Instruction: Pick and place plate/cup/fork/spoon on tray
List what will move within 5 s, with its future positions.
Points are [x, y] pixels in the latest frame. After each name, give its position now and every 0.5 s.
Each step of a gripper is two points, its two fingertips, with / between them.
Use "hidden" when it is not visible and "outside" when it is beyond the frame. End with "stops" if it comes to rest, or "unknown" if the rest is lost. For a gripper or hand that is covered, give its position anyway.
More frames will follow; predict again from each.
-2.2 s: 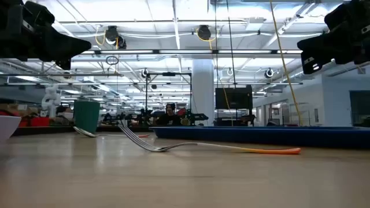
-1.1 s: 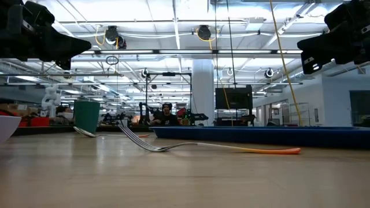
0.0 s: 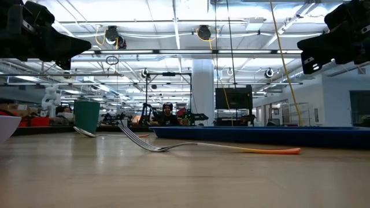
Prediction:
robot's left gripper: [91, 46]/[90, 45] [91, 46]/[90, 45] [91, 43]/[90, 42] [81, 3]/[81, 2] outside outside [153, 17]/[153, 17] [174, 51]/[174, 56] [173, 73]/[169, 74] [165, 109]/[153, 112] [174, 108]/[164, 112]

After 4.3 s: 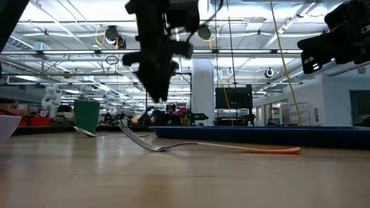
fork with orange handle: [207, 144] [207, 144] [207, 144] [207, 144] [207, 144] [207, 144] [206, 144] [212, 129] [230, 96] [230, 93] [219, 96]
robot's left gripper: [164, 102]/[156, 104] [169, 109]/[157, 112] [184, 106]/[176, 107] [178, 101]/[170, 96] [189, 103]/[193, 93] [193, 130]/[193, 127] [191, 142]/[189, 144] [188, 142]/[188, 142] [209, 95]/[208, 96] [220, 93]/[219, 93] [211, 96]/[211, 97]

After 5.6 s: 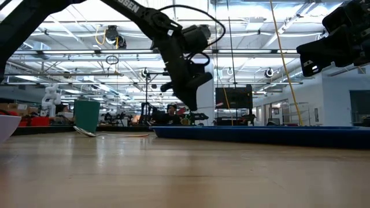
fork with orange handle: [199, 108] [197, 117] [196, 118] [196, 118] [195, 119] hidden hidden hidden hidden hidden hidden
robot's left gripper: [195, 109]/[195, 109] [194, 118]/[195, 118] [194, 120]/[194, 119] [193, 119]/[195, 119] [193, 120]/[196, 119] [192, 120]/[196, 119] [196, 125]/[199, 126] [197, 133]/[200, 133] [201, 127]/[204, 128] [194, 123]/[196, 124] [195, 125]/[197, 125]

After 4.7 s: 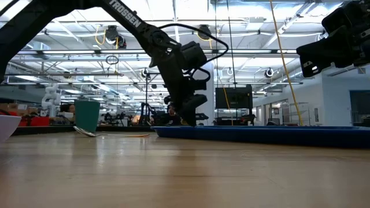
robot's left gripper: [193, 124]/[195, 125] [193, 124]/[198, 125] [192, 125]/[197, 126] [189, 127]/[193, 127] [189, 133]/[194, 134] [189, 133]/[193, 133] [190, 133]/[191, 133] [189, 133]/[190, 133] [187, 135]/[189, 135] [186, 132]/[190, 132] [186, 124]/[191, 124]

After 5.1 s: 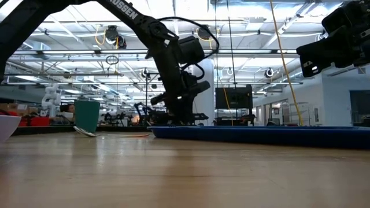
robot's left gripper: [187, 121]/[191, 121] [157, 102]/[159, 103] [144, 98]/[144, 99] [146, 78]/[146, 76] [125, 109]/[126, 109] [118, 119]/[120, 119] [110, 122]/[111, 123] [118, 119]/[118, 120] [118, 128]/[118, 128] [114, 129]/[112, 131] [105, 136]/[103, 137]
robot's right gripper: [300, 64]/[300, 64] [300, 64]/[300, 64] [300, 64]/[300, 64] [300, 65]/[300, 65] [300, 65]/[300, 65] [300, 65]/[300, 65] [300, 65]/[300, 65] [300, 65]/[300, 65] [296, 42]/[296, 42] [288, 45]/[288, 45] [289, 46]/[289, 46]

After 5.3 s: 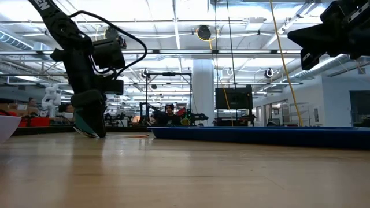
spoon with orange handle: [109, 135] [108, 135] [126, 114] [151, 89] [183, 86] [202, 103] [202, 113] [201, 124] [200, 127] [198, 127] hidden
robot's left gripper: [103, 140]/[101, 142] [99, 144]/[99, 144] [103, 123]/[103, 123] [153, 90]/[153, 90] [194, 89]/[194, 89] [206, 102]/[206, 102] [208, 119]/[208, 119] [206, 123]/[206, 123] [205, 130]/[205, 129] [202, 130]/[204, 129] [201, 128]/[205, 128]
robot's right gripper: [289, 46]/[289, 46] [287, 54]/[287, 54] [285, 53]/[285, 53] [284, 47]/[284, 47] [285, 43]/[285, 43] outside/[278, 4] outside/[244, 5] outside stops

